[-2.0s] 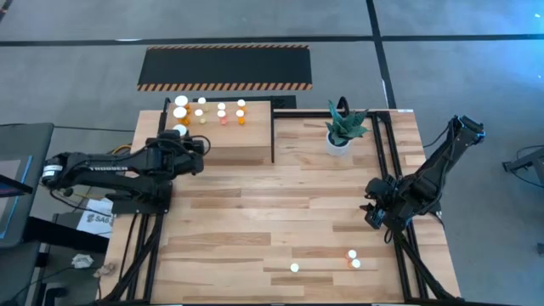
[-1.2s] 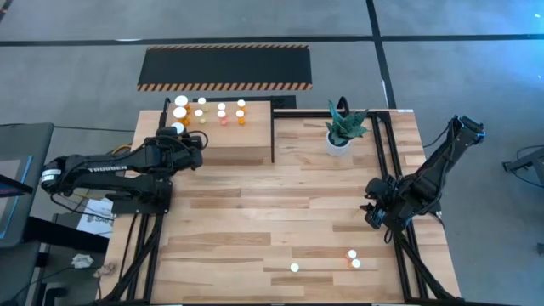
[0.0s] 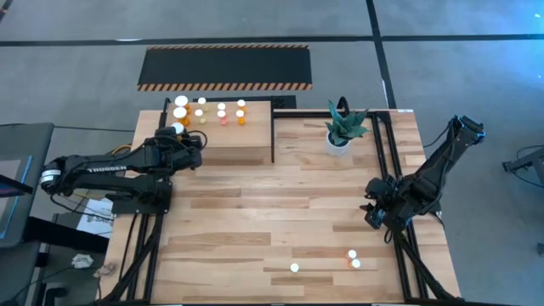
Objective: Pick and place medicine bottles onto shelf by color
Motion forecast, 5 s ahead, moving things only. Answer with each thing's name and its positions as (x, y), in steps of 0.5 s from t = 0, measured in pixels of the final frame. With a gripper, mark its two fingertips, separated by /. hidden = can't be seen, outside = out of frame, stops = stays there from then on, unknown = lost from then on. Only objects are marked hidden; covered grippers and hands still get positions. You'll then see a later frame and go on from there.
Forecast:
robot's left gripper: (175, 133)/(185, 132) (175, 134)/(187, 133) (172, 131)/(185, 130) (171, 124)/(184, 123) (172, 111)/(186, 113) (209, 119)/(214, 131) (248, 152)/(246, 167) (290, 204)/(289, 222) (294, 226)/(292, 242) (290, 255)/(286, 271) (297, 264)/(294, 280)

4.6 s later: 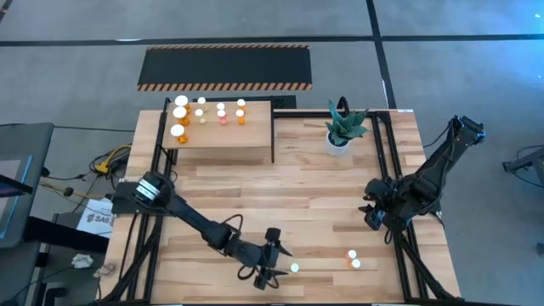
small yellow medicine bottle: (294, 267) (294, 267) (295, 266) (295, 266) (306, 227) (286, 188) (245, 157) (216, 145) (207, 138) (205, 135) (203, 132)
robot's left gripper: (291, 257)/(288, 272) (300, 263)/(297, 279) (298, 261)/(296, 272) (299, 264)/(298, 269) (311, 225)/(312, 231) (290, 185)/(293, 189) (245, 152)/(249, 155) (214, 141)/(219, 143) (206, 134)/(210, 135) (206, 133)/(211, 134) (202, 130)/(207, 131)

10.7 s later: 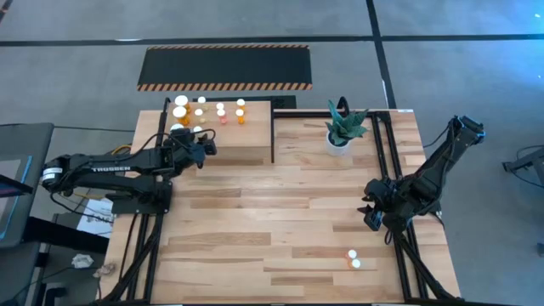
robot's left gripper: (195, 135)/(206, 134) (196, 133)/(207, 133) (195, 130)/(206, 130) (194, 125)/(206, 125) (192, 113)/(204, 116) (211, 127)/(212, 142) (225, 147)/(222, 161) (251, 178)/(244, 193) (278, 205)/(271, 223) (279, 210)/(272, 228) (279, 220)/(273, 238)
robot's right gripper: (357, 210)/(362, 200) (357, 210)/(362, 200) (357, 210)/(362, 200) (357, 210)/(362, 200) (357, 210)/(362, 200) (357, 210)/(362, 200) (357, 210)/(362, 200) (356, 209)/(361, 198) (338, 204)/(343, 198) (329, 208)/(333, 203) (324, 216)/(328, 213)

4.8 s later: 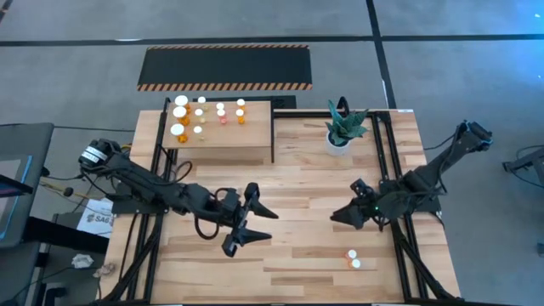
robot's left gripper: (278, 219)/(272, 236) (276, 232)/(268, 249) (275, 238)/(266, 255) (273, 240)/(266, 256) (272, 244)/(264, 259) (272, 244)/(263, 259) (271, 245)/(263, 260) (271, 245)/(263, 259) (270, 246)/(262, 260) (263, 256)/(255, 270) (259, 258)/(251, 271)
robot's right gripper: (330, 217)/(333, 213) (321, 241)/(324, 240) (354, 246)/(364, 242) (354, 256)/(364, 248) (350, 259)/(361, 251) (346, 259)/(356, 251) (347, 259)/(357, 250) (348, 258)/(354, 253) (339, 251)/(344, 245) (298, 212)/(303, 207) (282, 193)/(286, 188)

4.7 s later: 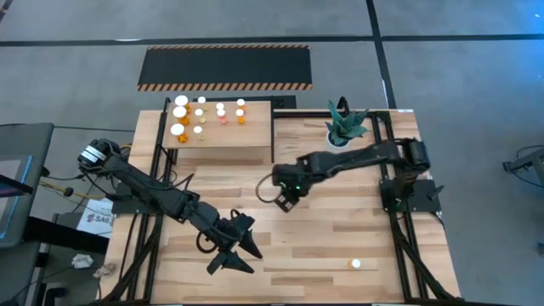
robot's left gripper: (262, 259)/(254, 272) (255, 257)/(248, 271) (250, 251)/(244, 266) (250, 250)/(244, 265) (250, 250)/(244, 265) (249, 249)/(244, 265) (252, 246)/(246, 261) (249, 251)/(243, 267) stops
robot's right gripper: (289, 201)/(294, 196) (279, 191)/(284, 185) (277, 192)/(282, 186) (275, 193)/(282, 184) (295, 192)/(301, 180) (341, 227)/(349, 214) (355, 268)/(367, 259) (350, 265)/(362, 257) (349, 268)/(361, 260) (352, 270)/(358, 266) (330, 256)/(336, 250)

